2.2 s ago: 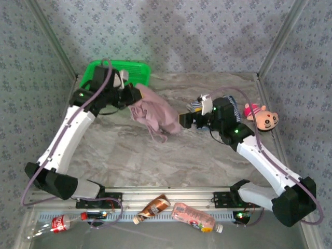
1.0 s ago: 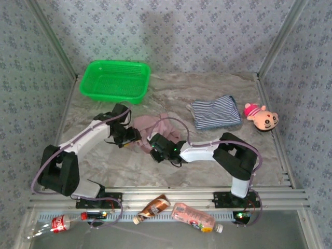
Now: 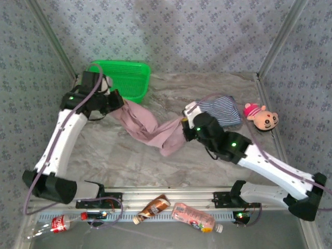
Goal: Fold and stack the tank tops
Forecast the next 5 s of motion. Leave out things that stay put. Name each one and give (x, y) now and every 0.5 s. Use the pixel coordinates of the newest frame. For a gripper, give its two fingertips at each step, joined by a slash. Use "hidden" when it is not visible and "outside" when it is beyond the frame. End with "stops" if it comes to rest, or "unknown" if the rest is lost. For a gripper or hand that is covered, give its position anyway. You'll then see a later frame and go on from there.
pink tank top: (151, 129) (156, 131) (160, 133) (165, 135) (162, 133) (162, 133) (162, 134) (161, 134) (162, 133) (166, 135) (170, 137)
robot's left gripper: (122, 103)/(122, 103) (93, 98)/(93, 98) (109, 133)/(111, 131) (112, 133)/(121, 129) (116, 136)/(126, 135) (121, 150)/(122, 149) (117, 155)/(118, 154) (114, 155)/(115, 153) (114, 152)/(120, 147) (125, 152)/(132, 147) (134, 158)/(142, 154)
robot's right gripper: (184, 120)/(185, 119) (199, 96)/(200, 95) (191, 100)/(192, 100) (184, 97)/(185, 97) (171, 101)/(178, 98) (135, 157)/(142, 148) (122, 173)/(127, 162) (125, 169)/(126, 167) (149, 148)/(149, 148) (194, 137)/(194, 137) (205, 142)/(205, 142)

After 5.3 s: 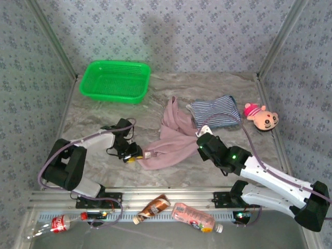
pink tank top: (172, 139) (172, 138) (157, 115) (141, 102) (134, 92) (141, 85) (140, 126) (134, 142) (131, 127) (129, 106) (131, 98)
robot's left gripper: (135, 160)/(141, 157) (137, 153)/(137, 153) (105, 102)/(105, 102) (53, 65)/(53, 65) (78, 41)/(78, 41) (85, 50)/(85, 50) (84, 137)/(84, 137) (80, 156)/(80, 156) (72, 107)/(72, 107) (31, 60)/(31, 60) (90, 30)/(90, 30)
robot's right gripper: (205, 142)/(206, 142) (205, 143)/(205, 142) (201, 107)/(202, 107) (198, 62)/(198, 62) (193, 48)/(194, 48) (185, 67)/(185, 67) (163, 164)/(163, 163) (144, 180)/(144, 179) (151, 128)/(151, 128) (177, 80)/(177, 80) (200, 50)/(200, 50)

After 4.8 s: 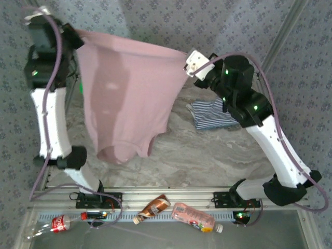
pink tank top: (128, 93) (137, 106) (146, 118) (142, 139) (140, 143) (140, 145) (139, 145) (136, 144) (132, 140) (128, 135) (128, 135)
robot's left gripper: (67, 32)/(67, 31) (93, 28)/(93, 28) (89, 110)/(89, 110) (83, 154)/(83, 154) (81, 161)/(83, 159) (81, 150)/(86, 144) (104, 152)/(109, 147) (100, 146)/(104, 143) (92, 132)/(98, 130) (94, 122)/(102, 120) (102, 159)/(110, 155)
robot's right gripper: (194, 58)/(195, 58) (199, 47)/(200, 47) (176, 131)/(176, 131) (163, 173)/(163, 172) (158, 186)/(158, 185) (161, 161)/(166, 151) (162, 126)/(169, 122) (164, 131)/(171, 128) (158, 140)/(166, 138) (167, 123)/(175, 121) (170, 129)/(177, 127)

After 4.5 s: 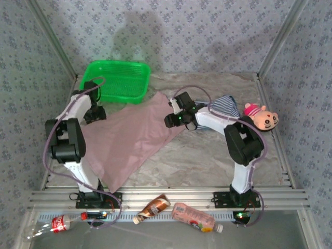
pink tank top: (128, 135) (128, 135) (135, 133) (137, 132) (137, 132) (137, 132) (141, 134) (143, 135) stops
robot's left gripper: (94, 122)/(102, 120) (102, 158)/(110, 154) (102, 147)/(110, 145) (99, 144)/(108, 141) (101, 169)/(109, 162) (100, 175)/(107, 167) (102, 173)/(107, 167) (98, 172)/(105, 165) (103, 180)/(108, 173) (107, 173)/(107, 173) (100, 164)/(100, 164)
robot's right gripper: (167, 123)/(175, 121) (170, 129)/(177, 126) (181, 138)/(189, 136) (174, 150)/(179, 145) (159, 157)/(163, 151) (160, 152)/(161, 151) (171, 156)/(171, 155) (171, 160)/(171, 160) stops

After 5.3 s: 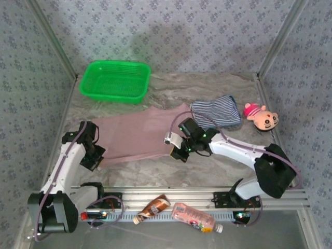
robot's left gripper: (99, 163)/(99, 163) (98, 153)/(98, 153) (97, 152)/(97, 152) (100, 172)/(100, 172) (100, 165)/(100, 165) (98, 151)/(98, 151) (97, 149)/(99, 146) (94, 148)/(101, 139) (111, 158)/(119, 150) (110, 164)/(118, 156) (104, 166)/(112, 158)
robot's right gripper: (171, 155)/(171, 155) (166, 142)/(166, 141) (163, 135)/(163, 134) (169, 150)/(169, 150) (166, 142)/(166, 142) (165, 135)/(165, 135) (164, 135)/(165, 132) (181, 138)/(185, 131) (200, 155)/(203, 146) (198, 142)/(199, 141) (195, 137)/(196, 136)

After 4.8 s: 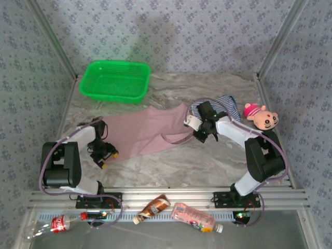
pink tank top: (142, 133) (140, 132) (137, 131) (137, 131) (137, 131) (140, 133) (142, 134) (143, 137) (146, 146) (149, 151) (150, 151)
robot's left gripper: (106, 166)/(114, 158) (103, 165)/(111, 158) (99, 159)/(108, 152) (97, 154)/(106, 148) (92, 156)/(100, 150) (88, 159)/(96, 153) (86, 153)/(94, 146) (102, 147)/(110, 142) (101, 162)/(110, 156) (91, 136)/(101, 131) (100, 133)/(107, 130)
robot's right gripper: (196, 135)/(196, 134) (194, 134)/(195, 134) (191, 133)/(195, 130) (184, 126)/(188, 124) (180, 127)/(183, 126) (191, 133)/(194, 132) (187, 127)/(192, 126) (168, 132)/(173, 130) (175, 148)/(180, 146) (164, 128)/(171, 124) (160, 121)/(167, 117)

